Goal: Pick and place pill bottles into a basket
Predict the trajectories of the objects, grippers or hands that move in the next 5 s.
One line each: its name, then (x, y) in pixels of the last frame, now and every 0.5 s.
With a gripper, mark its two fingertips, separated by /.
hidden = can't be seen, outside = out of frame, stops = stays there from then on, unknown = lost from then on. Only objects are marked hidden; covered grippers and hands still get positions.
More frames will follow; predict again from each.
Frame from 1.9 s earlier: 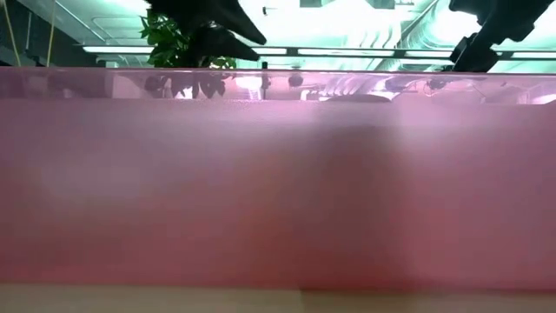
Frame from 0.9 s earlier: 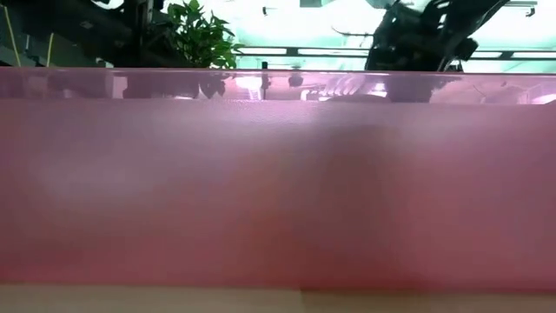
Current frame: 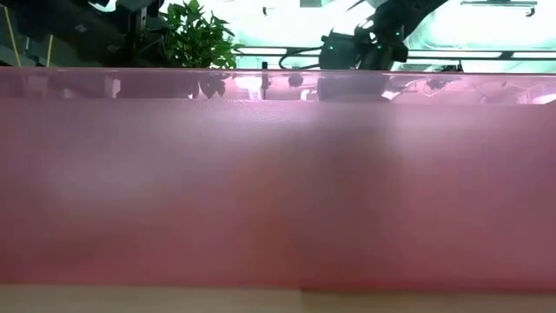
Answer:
white pill bottle: hidden hidden hidden hidden hidden hidden (307, 90) (295, 26) (265, 56) (235, 85) hidden
robot's right gripper: (337, 148)/(339, 156) (338, 148)/(341, 157) (333, 149)/(338, 161) (333, 172)/(339, 181) (328, 171)/(331, 176) (328, 155)/(330, 160) (303, 74)/(303, 84) outside/(289, 20) (260, 15)/(264, 42) (213, 31)/(223, 65) (216, 115)/(227, 137)

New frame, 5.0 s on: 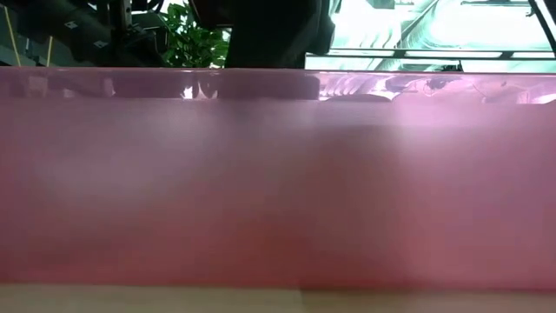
robot's left gripper: (180, 83)/(181, 69) (179, 83)/(180, 69) (177, 82)/(178, 68) (176, 78)/(176, 63) (188, 29)/(186, 10) outside outside outside outside (134, 10)/outside (133, 10)/outside
robot's right gripper: (216, 115)/(227, 137) (227, 119)/(234, 146) (196, 63)/(206, 121) outside outside outside outside outside outside outside/(419, 4) outside/(413, 16)

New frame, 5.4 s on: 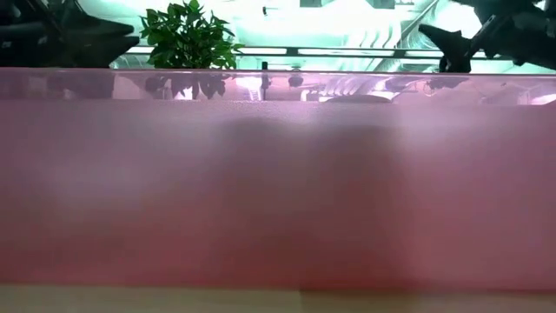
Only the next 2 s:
robot's left gripper: (135, 21)/(126, 6) (140, 44)/(133, 30) (139, 60)/(132, 49) stops
robot's right gripper: outside/(418, 25) (422, 36)/(410, 61) (420, 54)/(409, 78) (419, 76)/(409, 90) (423, 86)/(411, 94)

